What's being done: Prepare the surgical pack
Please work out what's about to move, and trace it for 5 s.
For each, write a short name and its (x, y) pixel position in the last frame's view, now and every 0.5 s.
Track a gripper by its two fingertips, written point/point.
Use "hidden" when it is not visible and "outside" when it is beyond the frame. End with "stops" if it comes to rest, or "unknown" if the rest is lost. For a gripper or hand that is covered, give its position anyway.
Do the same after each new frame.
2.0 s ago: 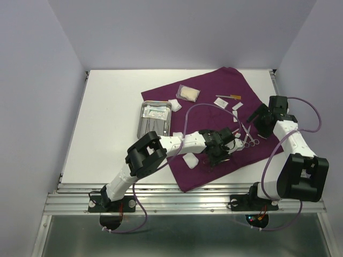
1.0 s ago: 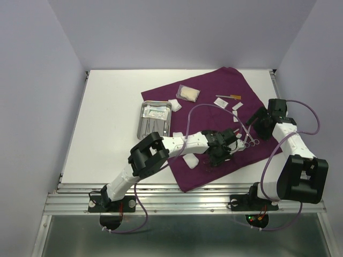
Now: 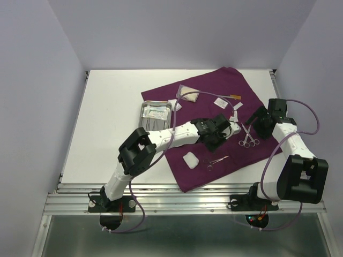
ring-handled steel forceps: (215, 162) (215, 162) (215, 162) (215, 159) (214, 153) (197, 140) (166, 132) (156, 130) stops
long steel scissors: (250, 135) (250, 135) (250, 135) (250, 135) (250, 135) (250, 135) (250, 135) (250, 135) (247, 134) (245, 133) (243, 133)
left gripper: (207, 146)/(212, 153) (210, 157)/(215, 165) (211, 160)/(215, 166) (213, 160)/(215, 163) (212, 153)/(214, 156) (194, 138)/(197, 141) (164, 128)/(167, 129) (154, 124)/(161, 125) (155, 119)/(164, 121) (155, 115)/(167, 117) (155, 112)/(169, 114)
right gripper: (246, 124)/(257, 136) (246, 124)/(257, 136) (245, 124)/(257, 136) (245, 124)/(257, 136) (245, 124)/(257, 136) (245, 125)/(257, 136) (245, 126)/(256, 137) (244, 126)/(255, 137) (245, 127)/(253, 135) (245, 127)/(250, 134) (244, 128)/(248, 133)

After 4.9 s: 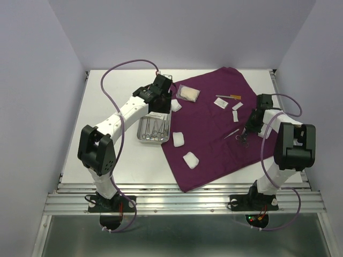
long steel scissors: (243, 133) (243, 133) (243, 132) (243, 132) (243, 133) (243, 133) (243, 132) (243, 131) (243, 131) (242, 127) (221, 128)
right gripper: (245, 128)/(248, 133) (242, 129)/(246, 134) (241, 129)/(244, 134) (240, 130)/(244, 135) (241, 132)/(245, 136) (242, 133)/(245, 136) (242, 132)/(245, 135) (241, 131)/(243, 134) (240, 130)/(243, 132) (239, 126)/(242, 129) (219, 127)/(222, 128)

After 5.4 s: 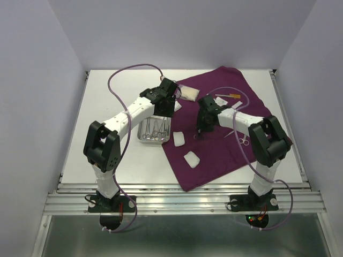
long steel scissors: (199, 131) (199, 131) (199, 131) (199, 130) (194, 124) (184, 116) (160, 126) (159, 128) stops
left gripper: (158, 115)/(173, 117) (181, 120)/(193, 123) (195, 127)/(203, 129) (197, 130)/(201, 132) (193, 124)/(196, 125) (183, 116)/(186, 116) (159, 124)/(163, 125) (156, 121)/(167, 123) (156, 114)/(170, 116) stops
right gripper: (197, 129)/(200, 131) (220, 123)/(229, 129) (231, 121)/(242, 129) (230, 122)/(241, 130) (230, 122)/(241, 130) (230, 122)/(241, 130) (230, 122)/(241, 130) (229, 124)/(239, 131) (230, 130)/(235, 133) (231, 130)/(234, 133) (229, 130)/(231, 132)

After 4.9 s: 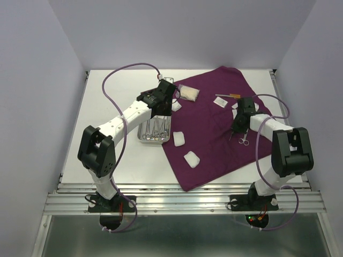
slim steel tweezers: (232, 133) (214, 130) (204, 131) (204, 131) (204, 131) (196, 125) (181, 112) (178, 115) (175, 117) (172, 119) (169, 121)
left gripper: (156, 115)/(170, 116) (156, 115)/(170, 116) (167, 117)/(181, 119) (194, 124)/(204, 128) (201, 130)/(206, 132) (195, 125)/(197, 126) (180, 111)/(183, 112) (176, 112)/(182, 113) (173, 113)/(180, 114) (169, 114)/(178, 115) (166, 115)/(176, 116)
right gripper: (232, 131)/(234, 132) (213, 127)/(216, 128) (212, 122)/(219, 125) (236, 123)/(242, 128) (234, 126)/(241, 131) (234, 126)/(241, 131) (234, 126)/(241, 131) (236, 127)/(242, 131) (237, 128)/(243, 132) (239, 129)/(244, 133) (240, 129)/(246, 134)

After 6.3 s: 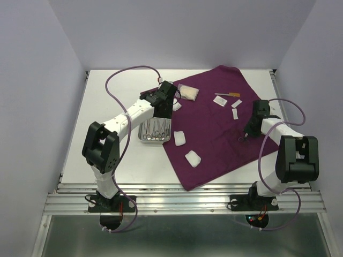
small steel scissors: (246, 134) (246, 134) (246, 134) (246, 132) (222, 125) (211, 124) (206, 126) (203, 127) (203, 127) (204, 127) (202, 125)
left gripper: (157, 117)/(171, 118) (158, 117)/(172, 119) (158, 118)/(172, 119) (159, 118)/(173, 119) (159, 118)/(173, 119) (171, 119)/(184, 121) (187, 122)/(198, 124) (199, 124)/(207, 127) (201, 128)/(206, 129) (202, 130)/(205, 131) (200, 128)/(203, 129)
right gripper: (243, 132)/(248, 135) (244, 132)/(248, 135) (244, 133)/(247, 135) (244, 131)/(247, 133) (221, 126)/(224, 128) (218, 123)/(224, 127) (227, 122)/(236, 128) (233, 121)/(243, 129) stops

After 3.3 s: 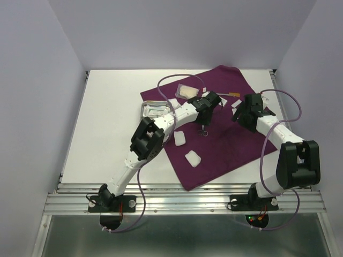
small steel scissors: (203, 127) (203, 127) (204, 127) (204, 127) (196, 120) (186, 118) (166, 126) (158, 129) stops
left gripper: (198, 123)/(208, 126) (200, 126)/(207, 128) (202, 130)/(205, 131) (203, 130)/(206, 131) (195, 122)/(198, 123) (184, 118)/(188, 119) (163, 124)/(170, 124) (155, 124)/(164, 125) (155, 122)/(166, 123) (155, 119)/(168, 120) (155, 117)/(170, 118)
right gripper: (233, 121)/(243, 128) (233, 122)/(243, 129) (233, 122)/(243, 129) (233, 122)/(243, 129) (233, 122)/(243, 129) (233, 122)/(243, 129) (232, 122)/(243, 129) (230, 117)/(241, 125) (227, 109)/(238, 118) (224, 101)/(235, 111) (221, 93)/(231, 104)

